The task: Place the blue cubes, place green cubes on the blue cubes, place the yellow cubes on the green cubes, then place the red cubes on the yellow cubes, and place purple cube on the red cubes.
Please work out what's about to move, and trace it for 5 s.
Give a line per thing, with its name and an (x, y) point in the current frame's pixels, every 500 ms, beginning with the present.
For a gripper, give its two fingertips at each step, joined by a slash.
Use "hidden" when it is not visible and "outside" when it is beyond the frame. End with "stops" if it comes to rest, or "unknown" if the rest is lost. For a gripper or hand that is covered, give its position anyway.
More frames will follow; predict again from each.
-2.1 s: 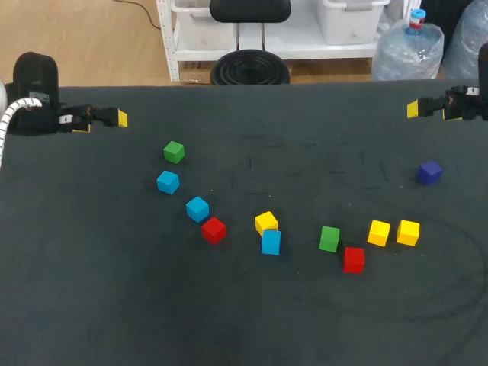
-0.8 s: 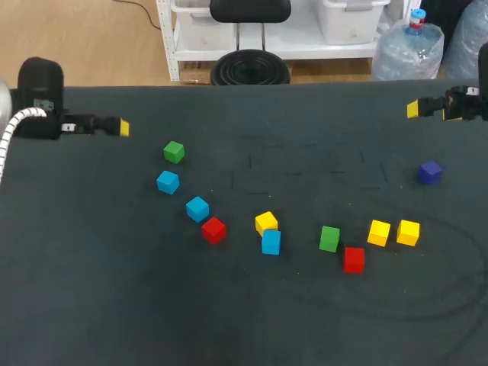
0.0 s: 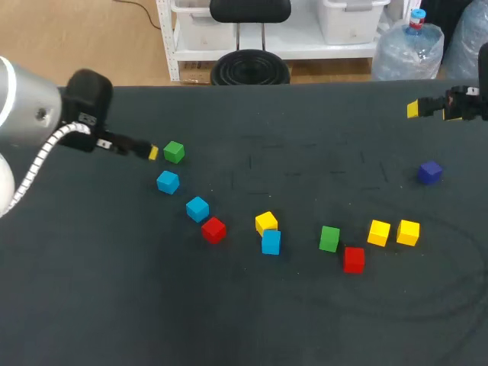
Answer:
robot's left gripper: (117, 141)/(152, 154) (135, 159)/(173, 171) (139, 168)/(179, 181) (141, 176)/(182, 189) (145, 179)/(184, 194) (150, 180)/(187, 196) (150, 177)/(178, 189) (150, 176)/(176, 187) (155, 178)/(173, 186) (158, 181)/(170, 186) (164, 175)/(173, 184)

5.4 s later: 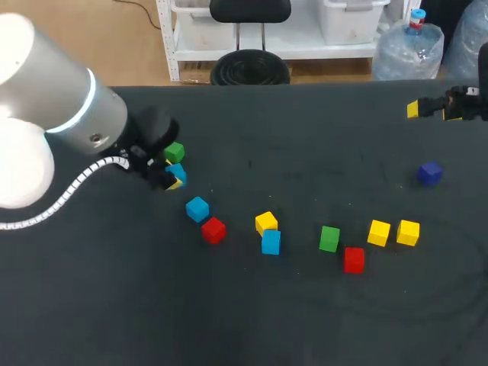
light blue cube: (175, 175) (189, 175) (210, 172) (233, 175) (250, 173) (258, 170) (257, 177) (256, 181) stops
robot's left gripper: (171, 172)/(176, 183) (185, 172)/(188, 184) (208, 167)/(210, 179) (232, 170)/(233, 182) (249, 168)/(250, 180) (257, 166)/(258, 177) (257, 173)/(258, 183) (254, 178)/(255, 188) stops

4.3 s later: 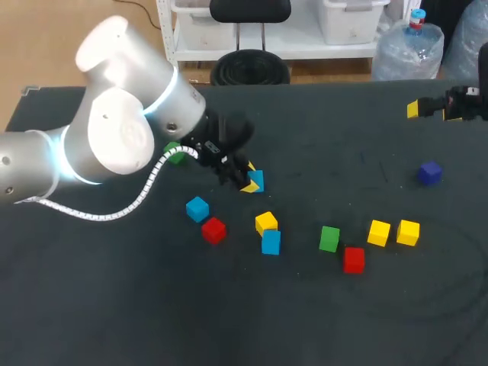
robot's left gripper: (254, 177)/(255, 187) (254, 178)/(254, 188) (254, 177)/(254, 188) (254, 177)/(254, 187) (254, 170)/(255, 193) (256, 164)/(257, 191) (248, 150)/(254, 180) (228, 145)/(243, 175) (201, 152)/(226, 177) (182, 166)/(211, 192) (175, 178)/(204, 205)

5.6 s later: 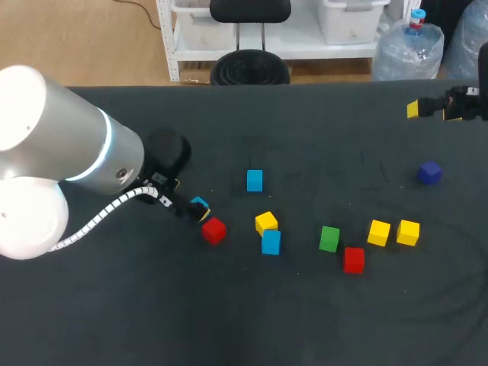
light blue cube: (197, 209) (197, 209) (197, 209) (198, 208) (198, 207) (198, 206) (200, 198) (202, 192) (207, 186) (217, 180) (226, 180)
robot's left gripper: (176, 186)/(204, 213) (179, 190)/(204, 216) (184, 193)/(207, 216) (186, 200)/(202, 216) (189, 205)/(198, 213) (189, 201)/(198, 210) (192, 191)/(198, 201) (197, 185)/(199, 197) (203, 179)/(204, 191) (214, 173)/(214, 185) (223, 173)/(222, 184)

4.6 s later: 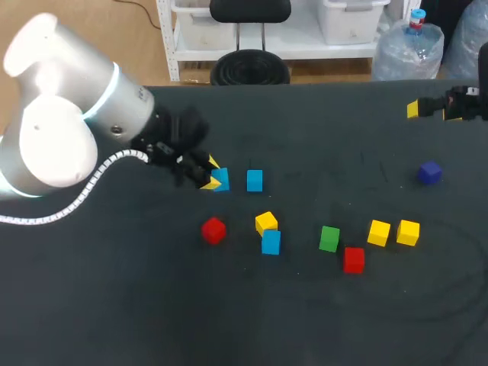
light blue cube: (220, 179) (227, 180) stops
robot's left gripper: (216, 172)/(217, 184) (224, 172)/(224, 184) (228, 172)/(227, 183) stops

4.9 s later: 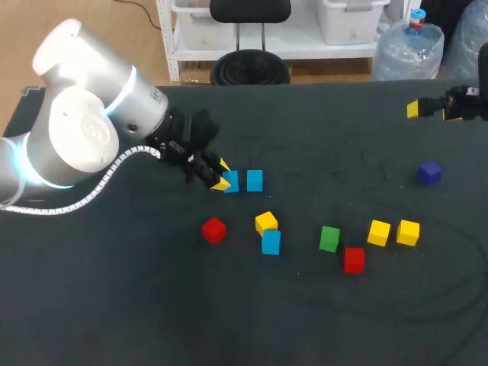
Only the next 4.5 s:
robot's left gripper: (227, 174)/(227, 185) (228, 174)/(227, 185) (228, 162)/(228, 193) (222, 151)/(225, 182) (202, 137)/(213, 164) (178, 135)/(198, 158) (143, 145)/(165, 166) (127, 151)/(147, 175) stops
robot's right gripper: (411, 114)/(445, 116) (411, 114)/(445, 116) (411, 114)/(445, 116) (411, 114)/(445, 116) (411, 114)/(445, 116) (411, 114)/(445, 116) (411, 114)/(445, 116) (411, 114)/(445, 116) (411, 114)/(445, 116) (390, 135)/(422, 132)

